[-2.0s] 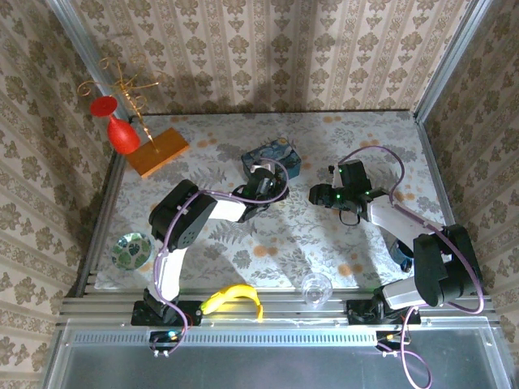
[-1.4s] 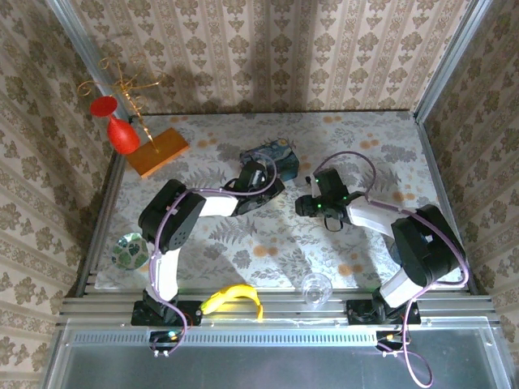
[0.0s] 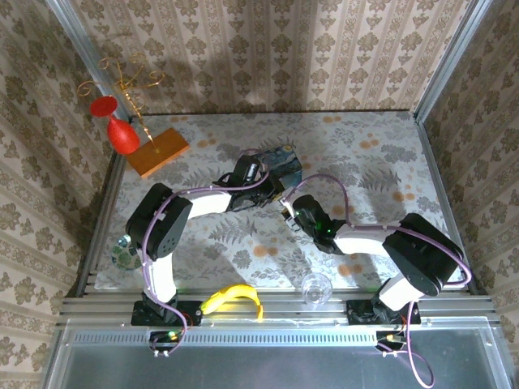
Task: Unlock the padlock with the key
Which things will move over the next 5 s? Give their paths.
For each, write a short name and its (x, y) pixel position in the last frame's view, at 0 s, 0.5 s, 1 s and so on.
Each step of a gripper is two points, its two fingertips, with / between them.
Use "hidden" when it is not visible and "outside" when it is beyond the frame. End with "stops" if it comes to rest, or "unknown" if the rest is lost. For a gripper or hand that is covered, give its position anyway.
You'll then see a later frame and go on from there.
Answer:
robot's right gripper: (287, 209)/(294, 203) (286, 204)/(290, 201) (289, 201)/(289, 201) (295, 195)/(295, 195) (295, 202)/(300, 200) (290, 205)/(297, 200) (290, 207)/(296, 203) (279, 210)/(287, 205) (278, 206)/(285, 200) (277, 202)/(283, 197) (279, 200)/(285, 196)

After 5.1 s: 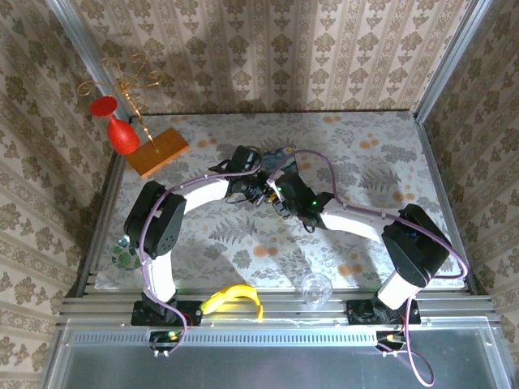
blue painted tin box: (272, 170) (271, 169) (270, 169) (270, 168) (273, 168) (281, 170) stops
robot's right gripper: (279, 200)/(285, 196) (280, 199)/(285, 195) (278, 197)/(283, 193) (281, 195)/(281, 195) (282, 192)/(282, 192) (290, 190)/(290, 190) (302, 187)/(304, 188) (305, 204)/(305, 204) (294, 202)/(294, 202) (292, 201)/(292, 201) (294, 200)/(298, 200)

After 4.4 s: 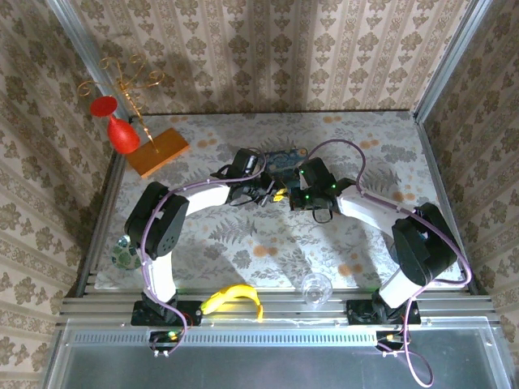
blue painted tin box: (283, 171) (283, 171) (283, 172) (283, 172) (284, 172) (285, 172) (286, 169) (287, 165) (288, 161) (285, 163) (286, 159)
robot's left gripper: (285, 193)/(287, 191) (285, 193)/(287, 191) (286, 193)/(287, 191) (286, 194)/(287, 192) (286, 194)/(287, 192) (285, 193)/(287, 191) (284, 191)/(285, 190) (283, 202)/(294, 185) (256, 177)/(274, 160) (251, 154)/(273, 146) (261, 157)/(282, 152)
robot's right gripper: (292, 201)/(292, 201) (293, 200)/(296, 200) (292, 204)/(299, 201) (286, 200)/(293, 196) (285, 200)/(291, 196) (289, 197)/(289, 197) (286, 196)/(286, 196) (292, 193)/(292, 193) (292, 193)/(299, 198) (284, 182)/(295, 184) (291, 173)/(302, 174)

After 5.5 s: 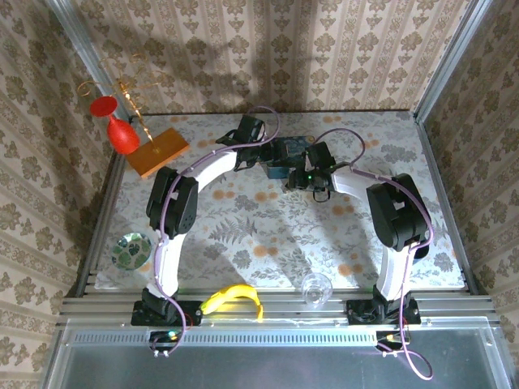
blue painted tin box: (290, 158) (290, 158) (291, 158) (291, 158) (294, 157) (295, 155) (294, 151) (293, 149) (300, 154) (307, 162) (308, 169)
small black padlock: (289, 186) (289, 186) hidden hidden hidden hidden (307, 170) (310, 167) (314, 176) (315, 189) (314, 198)
robot's left gripper: (263, 158)/(284, 153) (261, 157)/(281, 153) (260, 157)/(281, 153) (254, 155)/(278, 150) (252, 152)/(276, 149) (253, 153)/(276, 154) (256, 152)/(275, 153) (259, 153)/(276, 154) (257, 158)/(274, 159) (239, 177)/(257, 179) (251, 161)/(278, 163)
robot's right gripper: (293, 182)/(303, 183) (286, 185)/(296, 187) (286, 187)/(297, 188) (287, 185)/(299, 187) (294, 186)/(298, 187) (301, 183)/(303, 184) (305, 174)/(307, 175) (308, 165)/(309, 165) (312, 168)/(313, 169) (309, 194)/(311, 195) (312, 198)/(313, 200)

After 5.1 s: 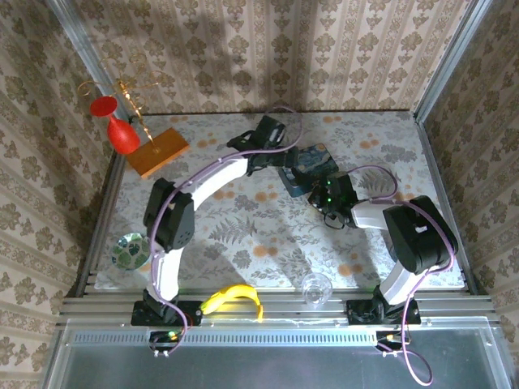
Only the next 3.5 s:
blue painted tin box: (308, 170) (311, 169) (305, 166) (298, 163) (286, 161) (275, 160) stops
small black padlock: (314, 200) (322, 197) (328, 191) (333, 184) (337, 190) (340, 202) stops
robot's left gripper: (263, 153)/(290, 156) (270, 166)/(295, 171) (270, 165)/(293, 169) (265, 165)/(287, 168) (237, 157)/(262, 158) (189, 176)/(218, 175) (141, 195)/(171, 189) (154, 192)/(181, 190)
robot's right gripper: (312, 199)/(314, 200) (320, 194)/(321, 195) (319, 180)/(320, 181) (332, 170)/(333, 172) (337, 202)/(340, 204) (338, 191)/(362, 202) (350, 183)/(378, 187) (348, 180)/(377, 181)

